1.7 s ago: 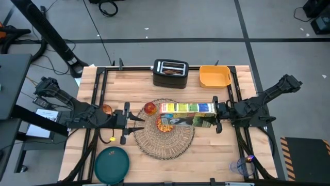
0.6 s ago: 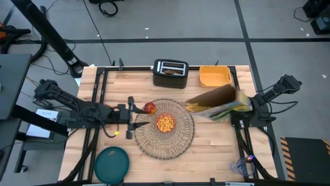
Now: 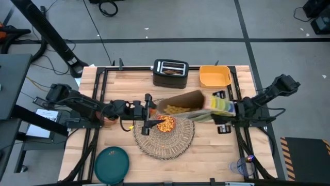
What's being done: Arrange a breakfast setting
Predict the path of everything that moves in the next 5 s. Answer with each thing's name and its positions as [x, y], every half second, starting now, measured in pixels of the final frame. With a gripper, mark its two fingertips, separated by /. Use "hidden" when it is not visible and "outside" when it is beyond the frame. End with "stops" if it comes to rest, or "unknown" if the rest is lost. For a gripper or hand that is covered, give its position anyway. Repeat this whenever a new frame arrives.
colorful cereal box: [196, 107] [189, 102] [181, 97] [174, 94] [169, 95] [166, 90] [163, 89] [150, 80] [137, 70] [125, 66] [117, 69]
robot's left gripper: [166, 109]/[165, 120] [168, 105]/[168, 116] [169, 103]/[168, 114] [168, 95]/[167, 108] [169, 92]/[168, 106] [168, 95]/[167, 102] [163, 92]/[163, 98] [151, 81]/[152, 85] [137, 70]/[140, 73] [123, 72]/[127, 74] [116, 76]/[120, 77]
robot's right gripper: [211, 115]/[210, 106] [191, 113]/[190, 104] [189, 109]/[189, 100] [188, 106]/[188, 97] [184, 105]/[185, 97] [178, 104]/[179, 94] [174, 113]/[177, 98] [175, 119]/[180, 105] [180, 131]/[184, 116] [183, 134]/[188, 119] [183, 133]/[188, 118]

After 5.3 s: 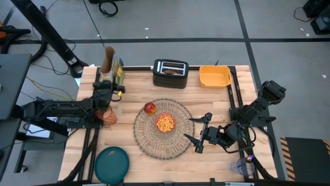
colorful cereal box: [112, 70] [114, 68] [116, 64] [113, 63] [111, 63] [116, 66] [119, 67] [121, 67] [121, 69] [120, 71] [119, 71]
robot's left gripper: [112, 77]/[115, 77] [113, 75]/[116, 75] [114, 68]/[118, 69] [109, 67]/[112, 67] [112, 70]/[116, 69] [118, 73]/[121, 73] [119, 74]/[123, 74] [121, 76]/[128, 77] [121, 81]/[128, 83] [118, 86]/[126, 89] [117, 91]/[124, 94]

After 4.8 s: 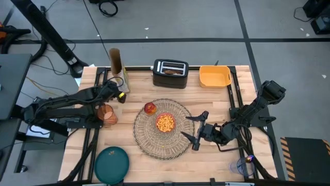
robot's left gripper: [115, 89]/[123, 92] [120, 94]/[126, 97] [130, 97]/[134, 102] [139, 104]/[142, 110] [144, 117]/[149, 125] [148, 121]/[153, 129] [147, 119]/[153, 125] [148, 120]/[153, 124] [149, 120]/[153, 124] stops

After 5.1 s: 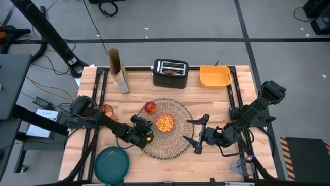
robot's left gripper: [150, 122]/[152, 123] [152, 121]/[153, 122] [160, 120]/[161, 121] [162, 121]/[164, 125] [167, 135]/[168, 142] [163, 145]/[164, 152] [162, 143]/[164, 149] [161, 143]/[162, 148] stops

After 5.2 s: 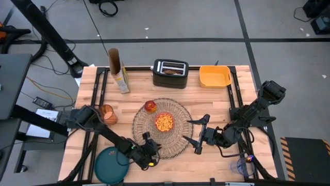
robot's left gripper: [161, 145]/[162, 147] [167, 129]/[168, 131] [167, 119]/[169, 122] [168, 129]/[170, 136] [163, 140]/[164, 147] [162, 140]/[163, 148] [151, 139]/[151, 146] [146, 150]/[145, 158] [125, 180]/[127, 185] [125, 181]/[127, 185] [124, 176]/[126, 179]
robot's right gripper: [182, 136]/[186, 121] [182, 136]/[186, 121] [183, 137]/[187, 122] [184, 138]/[188, 124] [182, 147]/[184, 132] [182, 119]/[188, 106] [165, 92]/[170, 81] [163, 93]/[167, 83] [164, 91]/[168, 81] [165, 89]/[169, 79] [165, 87]/[169, 78]

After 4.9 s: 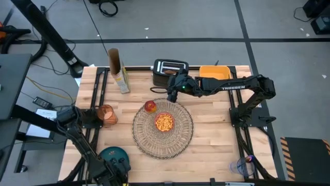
teal plate: [112, 165] [115, 163] [122, 158] [129, 149] [140, 143] [145, 144] stops
robot's left gripper: [124, 177]/[126, 180] [124, 176]/[125, 179] [124, 176]/[124, 176] [126, 168]/[126, 169] [139, 159]/[138, 160] [141, 161]/[141, 161] [142, 160]/[141, 162] [139, 160]/[138, 163] [138, 157]/[138, 160] [143, 153]/[142, 156] [143, 151]/[143, 154]
robot's right gripper: [165, 87]/[169, 78] [164, 88]/[169, 79] [164, 88]/[169, 79] [164, 88]/[169, 79] [163, 92]/[166, 82] [163, 93]/[166, 83] [163, 94]/[167, 84] [164, 86]/[168, 76] [166, 75]/[170, 67] [166, 73]/[169, 68] [168, 71]/[169, 69]

